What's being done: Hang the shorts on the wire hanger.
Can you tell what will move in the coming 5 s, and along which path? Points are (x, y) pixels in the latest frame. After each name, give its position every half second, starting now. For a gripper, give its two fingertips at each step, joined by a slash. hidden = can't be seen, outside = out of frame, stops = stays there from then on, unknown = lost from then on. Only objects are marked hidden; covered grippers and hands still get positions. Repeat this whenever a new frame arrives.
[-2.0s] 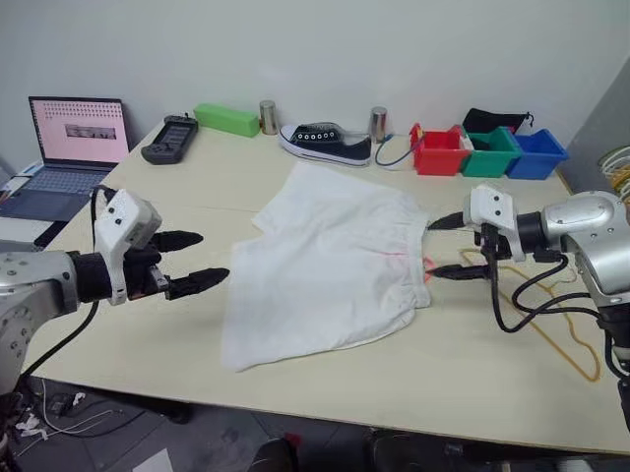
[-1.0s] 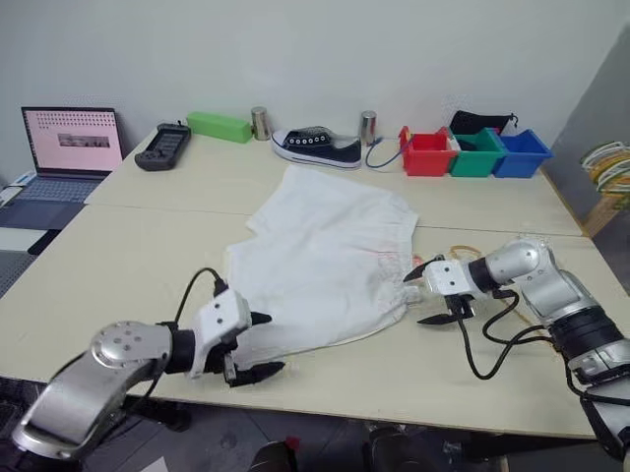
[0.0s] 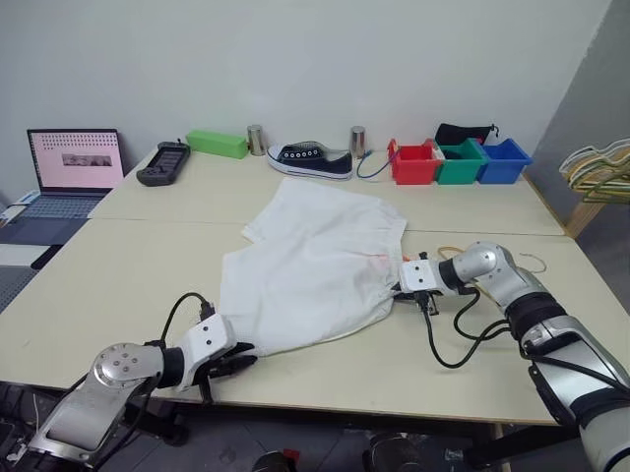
white shorts: (309, 266) (314, 282) (318, 297) (321, 300) (306, 300) (299, 300) (296, 300) (296, 300) (291, 302) stops
yellow wire hanger: (503, 291) (505, 292) (508, 293) (520, 298) (503, 288) (494, 281) (487, 278) (487, 276) (444, 201) (392, 182) (352, 179)
left gripper: (255, 346)/(258, 358) (239, 354)/(240, 368) (224, 361)/(223, 378) (254, 312)/(251, 361) (345, 242)/(360, 288) (409, 245)/(423, 292) (412, 248)/(424, 296) (408, 243)/(420, 290) (334, 179)/(348, 216) (305, 184)/(316, 216) (305, 217)/(312, 238)
right gripper: (391, 288)/(393, 297) (393, 322)/(398, 338) (395, 356)/(404, 378) (404, 305)/(413, 347) (496, 260)/(476, 290) (556, 288)/(529, 307) (539, 296)/(520, 309) (530, 298)/(524, 303) (500, 226)/(498, 232) (447, 186)/(447, 193) (404, 158)/(407, 165)

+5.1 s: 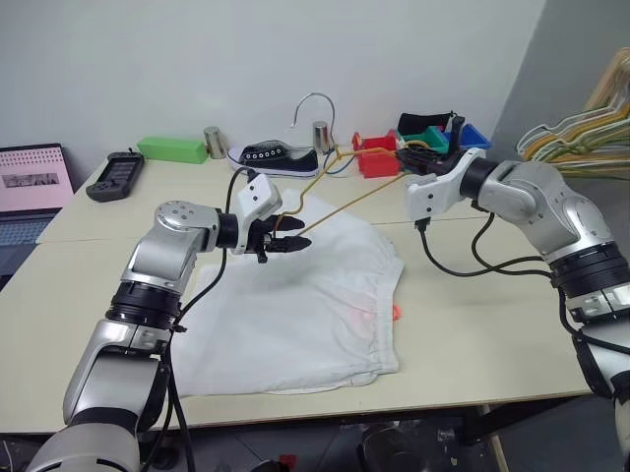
white shorts: (287, 300) (287, 300) (287, 300) (287, 300) (287, 300) (287, 300) (289, 300) (297, 298) (313, 295) (326, 297) (320, 293)
yellow wire hanger: (345, 179) (348, 187) (351, 198) (355, 208) (359, 214) (361, 207) (380, 213) (459, 235) (495, 342) (516, 361) (485, 352)
left gripper: (305, 224)/(311, 242) (302, 221)/(306, 233) (298, 215)/(300, 224) (296, 211)/(297, 217) (301, 210)/(302, 216) (306, 201)/(306, 212) (315, 203)/(317, 232) (306, 264)/(325, 310) (309, 301)/(330, 348) stops
right gripper: (396, 152)/(399, 159) (403, 159)/(402, 178) (413, 168)/(406, 202) (420, 180)/(410, 219) (419, 201)/(415, 214) (424, 202)/(424, 208) (437, 220)/(437, 225) (486, 300)/(483, 304) (512, 425)/(513, 432) (523, 458)/(525, 465) (502, 458)/(504, 465)

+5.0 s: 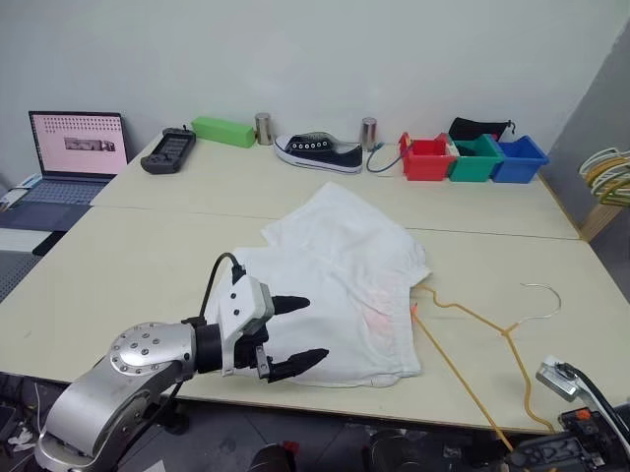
white shorts: (320, 293) (318, 291) (318, 289) (321, 289) (317, 288) (316, 288) (313, 287) (316, 282) (311, 278) (287, 283) (268, 287)
yellow wire hanger: (485, 352) (465, 341) (452, 337) (476, 332) (477, 323) (454, 317) (442, 300) (436, 280) (421, 246) (369, 226) (329, 226)
left gripper: (310, 302)/(329, 351) (310, 303)/(330, 352) (310, 304)/(329, 352) (309, 301)/(328, 350) (310, 299)/(329, 349) (312, 301)/(330, 351) (312, 301)/(329, 351) (311, 300)/(328, 349) (294, 242)/(311, 293) (275, 170)/(284, 222) (278, 195)/(276, 235)
right gripper: (502, 458)/(504, 465) (477, 438)/(479, 443) (465, 429)/(467, 434) (504, 422)/(505, 427) (511, 420)/(512, 425) (474, 409)/(475, 414) (444, 372)/(445, 377) (421, 340)/(422, 345) (416, 299)/(416, 303) (403, 269)/(402, 274) (383, 250)/(382, 256)

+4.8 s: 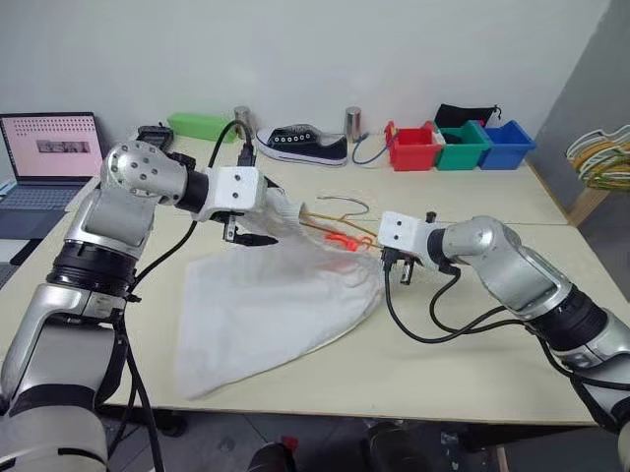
white shorts: (271, 287) (264, 287) (263, 286) (259, 290) (254, 294) (255, 294) (257, 293) (265, 298) (284, 288) (317, 263) (330, 254)
yellow wire hanger: (332, 226) (322, 224) (326, 218) (322, 223) (303, 220) (300, 219) (302, 220) (294, 227) (294, 227) (309, 221) (324, 218)
left gripper: (282, 191)/(279, 241) (270, 203)/(270, 224) (270, 210)/(270, 221) (264, 228)/(264, 238) (247, 234)/(247, 243) (245, 236)/(245, 245) (245, 237)/(245, 247) (239, 253)/(242, 260) (239, 255)/(242, 262) (252, 241)/(254, 248) (270, 238)/(272, 245)
right gripper: (386, 251)/(385, 257) (378, 249)/(377, 255) (380, 234)/(376, 245) (404, 220)/(388, 247) (399, 269)/(382, 286) (354, 276)/(351, 281) (353, 270)/(352, 274) (369, 262)/(367, 266) (369, 242)/(367, 247) (353, 209)/(351, 215) (375, 201)/(369, 228)

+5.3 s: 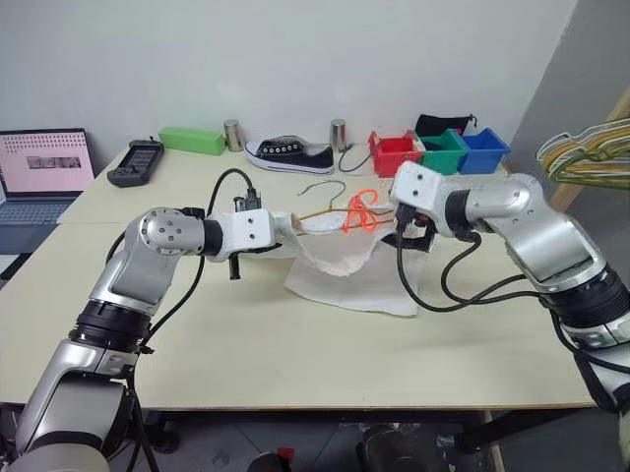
white shorts: (336, 251) (334, 253) (334, 253) (335, 252) (340, 244) (391, 238) (493, 244) (573, 242) (598, 254) (598, 265) (600, 273)
yellow wire hanger: (333, 217) (339, 226) (338, 228) (343, 224) (366, 216) (449, 220) (559, 224) (623, 188) hidden hidden hidden
left gripper: (281, 238)/(282, 245) (288, 244)/(290, 252) (284, 236)/(286, 250) (282, 210)/(285, 240) (288, 185)/(302, 229) (340, 164)/(366, 214) (437, 145)/(460, 200) (503, 109)/(529, 171) (496, 111)/(524, 170) (451, 128)/(479, 180) (386, 154)/(412, 197)
right gripper: (391, 200)/(381, 239) (389, 223)/(387, 251) (391, 231)/(390, 239) (396, 236)/(395, 243) (408, 251)/(405, 256) (458, 272)/(455, 277) (550, 272)/(547, 277) (619, 230)/(616, 235) outside outside (608, 190)/(543, 192)

